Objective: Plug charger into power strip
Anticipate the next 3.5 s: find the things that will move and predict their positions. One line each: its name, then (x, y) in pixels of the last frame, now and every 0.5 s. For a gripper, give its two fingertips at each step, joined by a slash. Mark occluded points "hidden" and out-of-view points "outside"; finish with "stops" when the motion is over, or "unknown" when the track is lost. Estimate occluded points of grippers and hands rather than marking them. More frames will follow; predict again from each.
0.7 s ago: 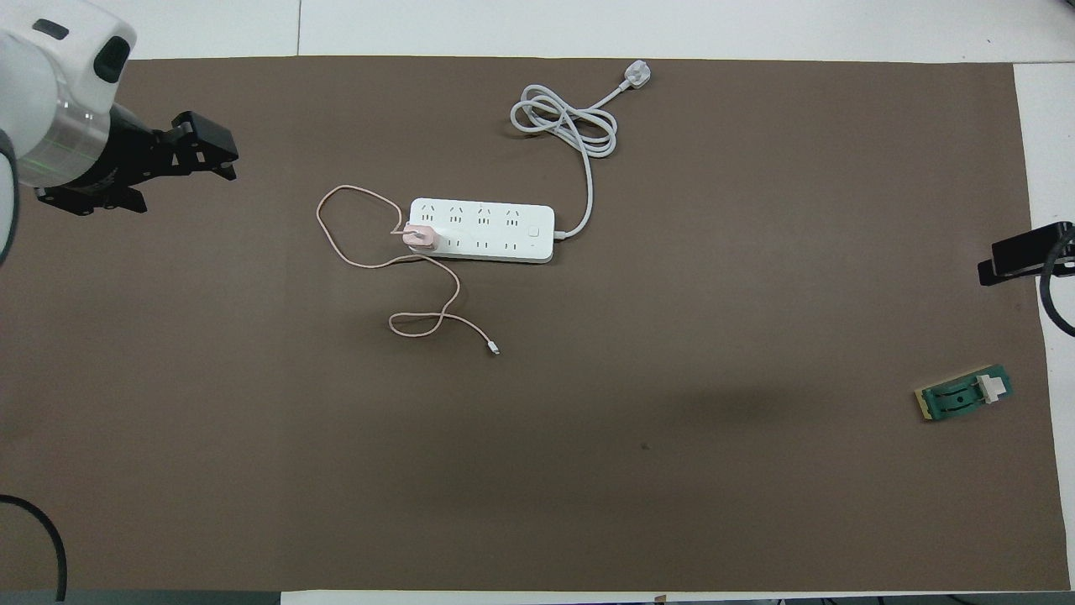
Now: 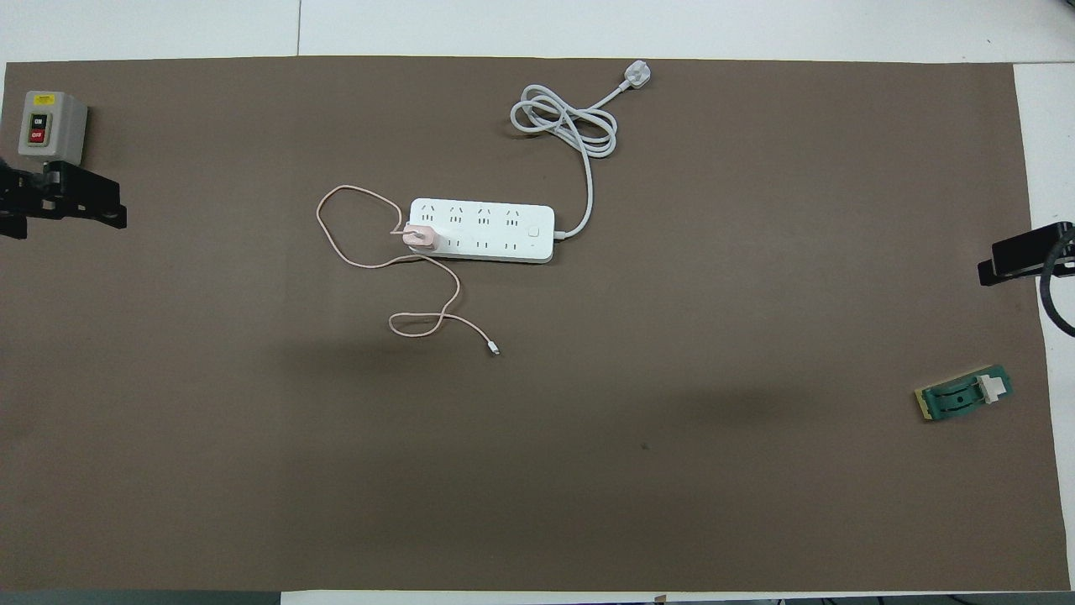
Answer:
robot's left gripper: (115, 217)/(22, 228) (21, 241)/outside (30, 241)/outside (67, 274)/outside (115, 276)/(23, 277) (117, 269)/(25, 270) (124, 264)/(34, 263) (125, 264)/(35, 263)

